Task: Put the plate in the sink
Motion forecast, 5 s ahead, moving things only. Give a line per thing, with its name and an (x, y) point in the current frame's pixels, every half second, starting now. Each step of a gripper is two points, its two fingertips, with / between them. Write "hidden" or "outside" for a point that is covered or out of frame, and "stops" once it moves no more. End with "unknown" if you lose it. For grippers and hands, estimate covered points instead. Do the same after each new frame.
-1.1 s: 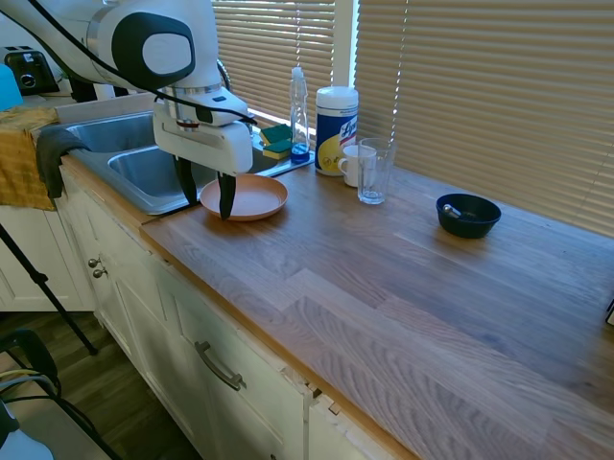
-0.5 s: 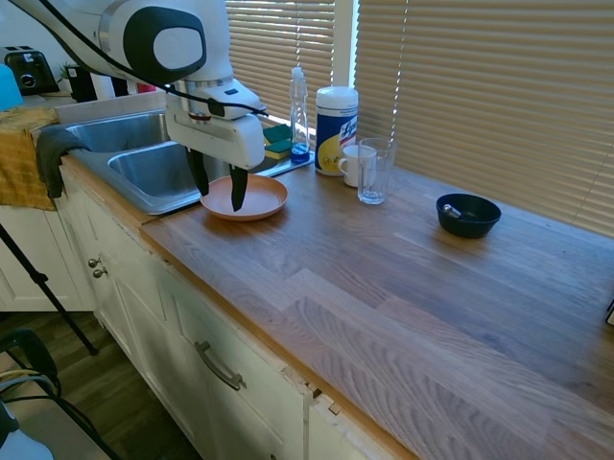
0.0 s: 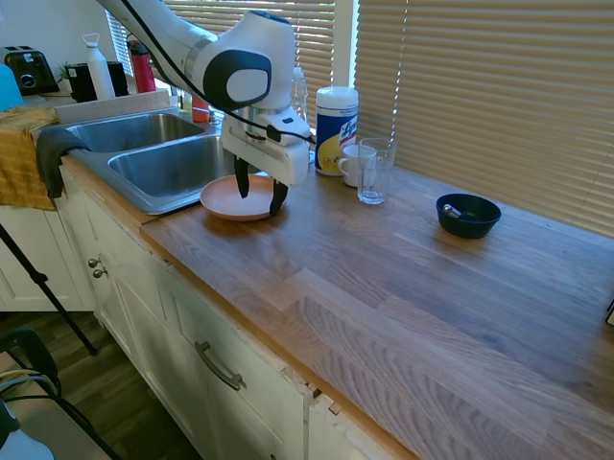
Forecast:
orange plate: (244, 197) (244, 197) (241, 195) (239, 194) (234, 192) (221, 183) (183, 149) (172, 152) (183, 189) hidden hidden
robot gripper with black fingers: (244, 197)/(272, 215) (252, 197)/(278, 217) (252, 202)/(271, 217) (258, 208)/(267, 215) (259, 206)/(263, 210) (249, 190)/(251, 195) (211, 148)/(214, 154) (195, 145)/(198, 152) (202, 183)/(206, 189) (202, 188)/(207, 192) (195, 163)/(210, 170)

